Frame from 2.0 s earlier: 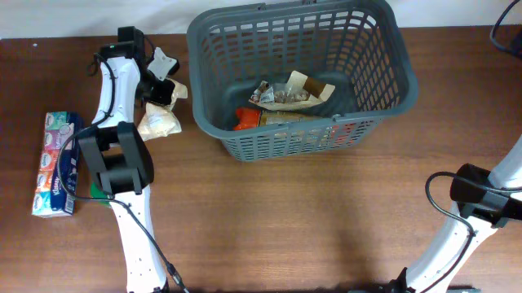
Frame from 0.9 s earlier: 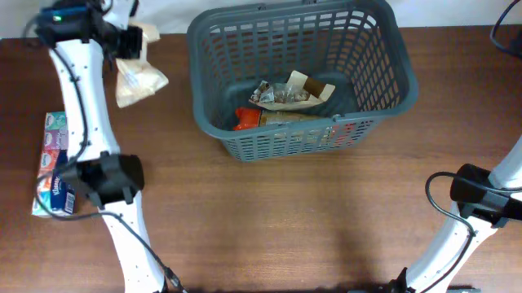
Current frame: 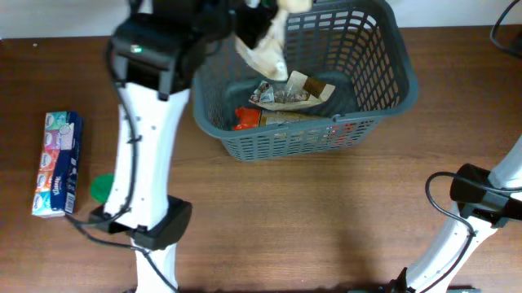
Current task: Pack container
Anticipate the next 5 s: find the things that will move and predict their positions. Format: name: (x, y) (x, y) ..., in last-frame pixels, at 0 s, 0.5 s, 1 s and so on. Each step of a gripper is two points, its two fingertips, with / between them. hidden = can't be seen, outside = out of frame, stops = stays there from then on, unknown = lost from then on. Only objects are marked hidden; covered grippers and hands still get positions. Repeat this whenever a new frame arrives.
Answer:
beige paper pouch: (269, 37) (295, 69) (312, 94) (323, 99) stops
robot's left gripper: outside (311, 58)/(311, 58) (300, 52)/(326, 80) (192, 32)/(236, 42) (96, 69)/(144, 54) (88, 111)/(138, 99) (78, 158)/(126, 144) (101, 195)/(143, 178) (87, 205)/(124, 182) (91, 204)/(127, 182) (96, 203)/(130, 181)

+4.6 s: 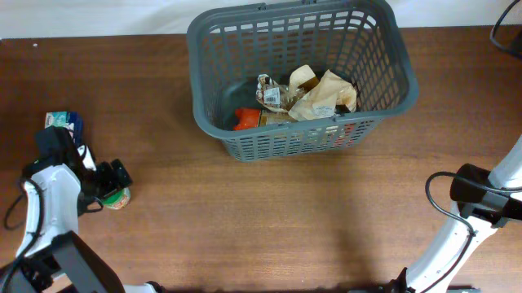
jar with green lid: (111, 191) (111, 191) (112, 191) (111, 189) (107, 176) (102, 162) (129, 140) (203, 105) (277, 69) (269, 85) (264, 91)
robot's left gripper: (93, 204)/(128, 182) (97, 203)/(131, 182) (99, 204)/(132, 182) (100, 203)/(131, 183) (109, 200)/(127, 188) (112, 201)/(130, 188) (83, 110)/(105, 100) (213, 29)/(237, 42) (268, 66)/(287, 77) (263, 85)/(281, 94) (255, 87)/(281, 99)

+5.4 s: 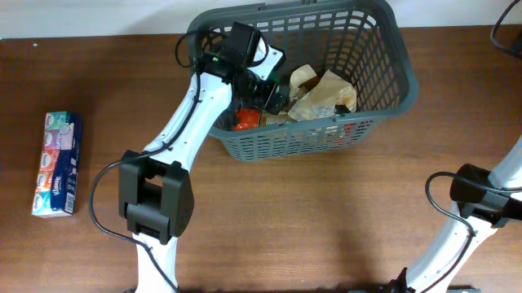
jar with green lid: (264, 91) (262, 86) (237, 89) stops
multicolour tissue multipack: (57, 164) (57, 164) (57, 164) (57, 164) (57, 164) (57, 164) (58, 163) (59, 162) (59, 160) (58, 135) (101, 55)
robot's left gripper: (256, 85)/(287, 100) (259, 35)/(296, 52) (134, 40)/(188, 43) (15, 101)/(69, 78) (7, 152)/(57, 132) (43, 156)/(86, 148) (18, 165)/(60, 152) (41, 167)/(79, 156) (66, 164)/(69, 163) (67, 145)/(71, 142) (86, 38)/(92, 38)

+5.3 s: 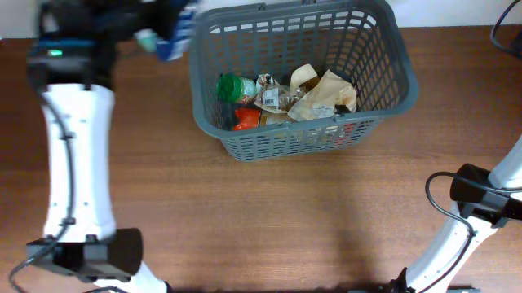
multicolour tissue multipack: (170, 16) (310, 42) (306, 55) (304, 86) (303, 104) stops
robot's left gripper: outside (303, 38)/(307, 45) (298, 51)/(309, 67) (281, 18)/(312, 56) outside/(241, 22) outside/(222, 33) (47, 74)/(137, 94) (40, 166)/(118, 164) (90, 179)/(150, 177) (124, 177)/(173, 178) (133, 187)/(179, 188)

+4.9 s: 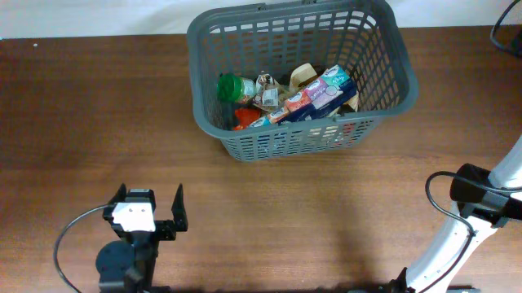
robot's right gripper: outside outside outside outside outside outside outside outside (486, 12)/outside (442, 122)/(501, 136) (389, 168)/(441, 164)

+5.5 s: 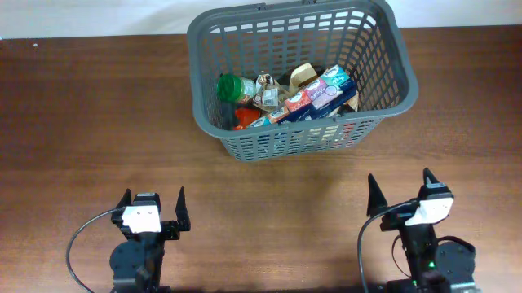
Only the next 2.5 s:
robot's right gripper: (373, 175)/(419, 170) (368, 177)/(413, 172) (366, 178)/(410, 173) (361, 178)/(403, 172) stops

